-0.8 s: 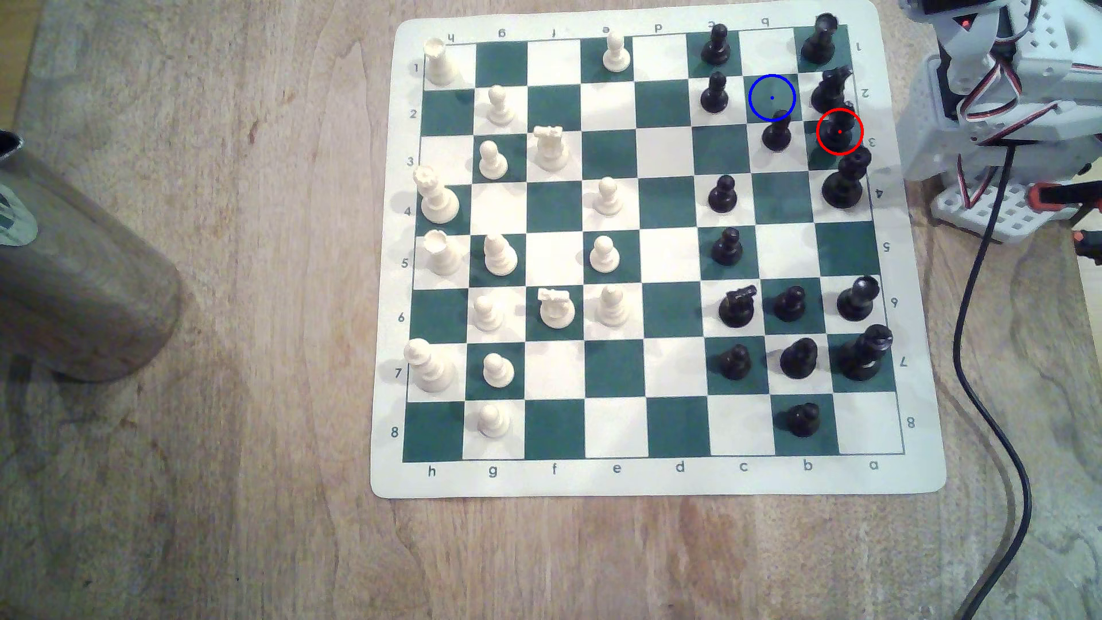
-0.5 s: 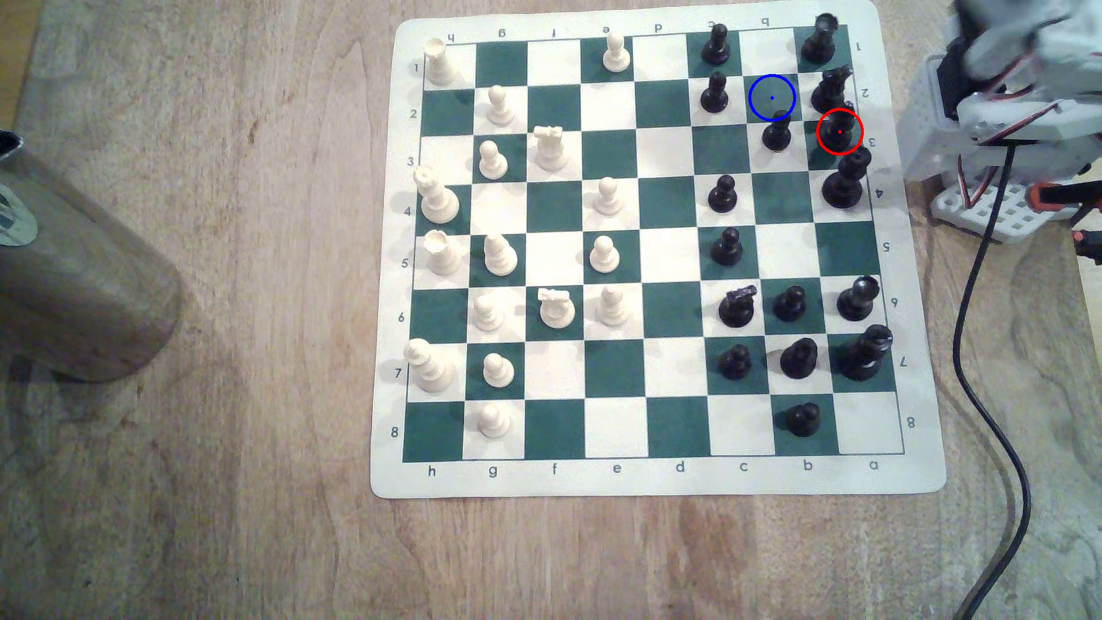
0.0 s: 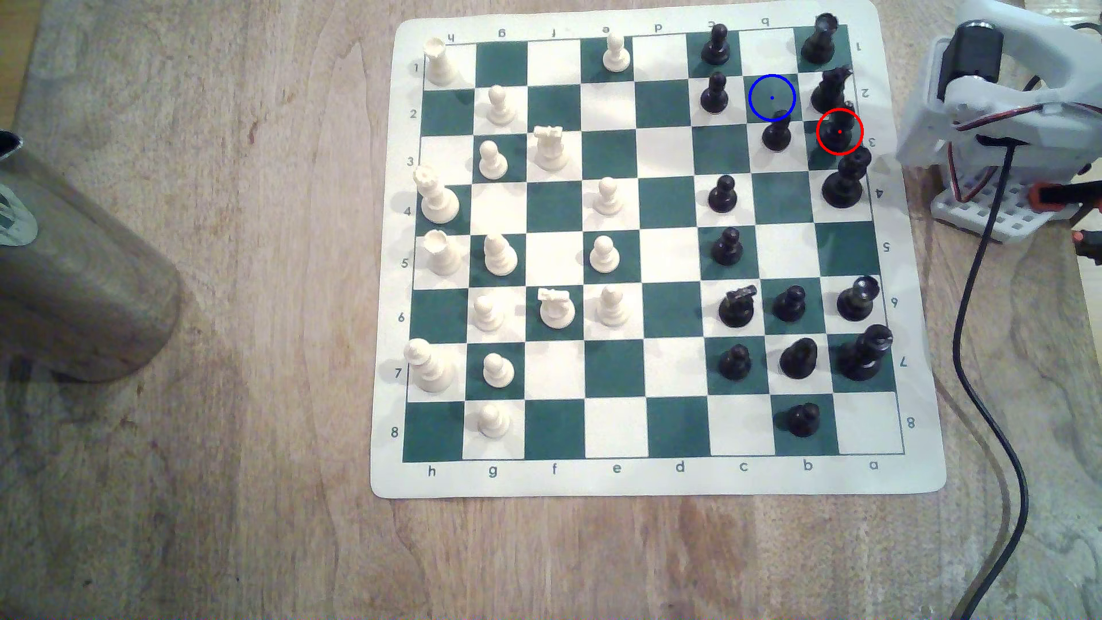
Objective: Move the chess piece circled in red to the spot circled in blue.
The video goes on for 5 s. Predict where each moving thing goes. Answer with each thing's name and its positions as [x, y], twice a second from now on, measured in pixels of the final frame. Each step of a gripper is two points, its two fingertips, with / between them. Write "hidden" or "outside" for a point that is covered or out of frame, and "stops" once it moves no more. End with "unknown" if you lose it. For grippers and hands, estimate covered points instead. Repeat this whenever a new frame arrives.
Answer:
black chess bishop: [837, 127] [837, 127] [837, 127] [837, 127] [837, 127] [837, 127] [837, 127] [837, 127] [837, 127] [837, 127] [832, 93]
gripper: outside outside outside [831, 30]/[829, 35] [843, 72]/[836, 94] [859, 89]/[851, 109] [843, 96]/[836, 111] [839, 104]/[834, 120] [837, 111]/[831, 126] [839, 111]/[836, 121] [849, 80]/[846, 89]

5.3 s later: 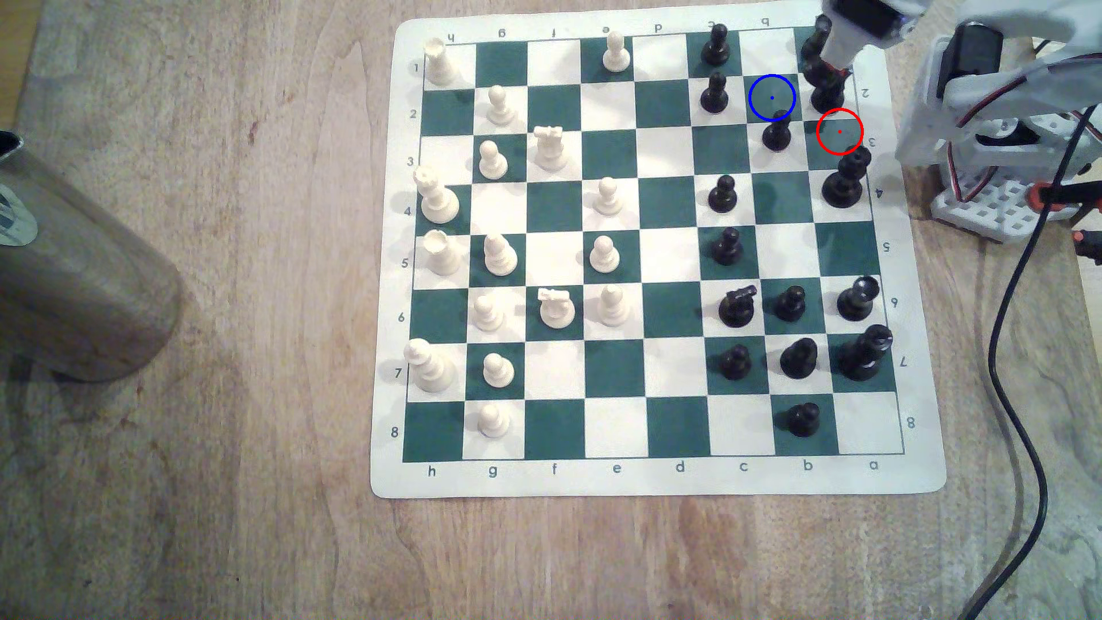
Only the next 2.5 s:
black chess bishop: [828, 67] [784, 71] [774, 88] [773, 94] stops
gripper: [832, 46]/[829, 56] [789, 49]/[785, 58] [779, 63]/[775, 71] [775, 69]/[771, 78] stops

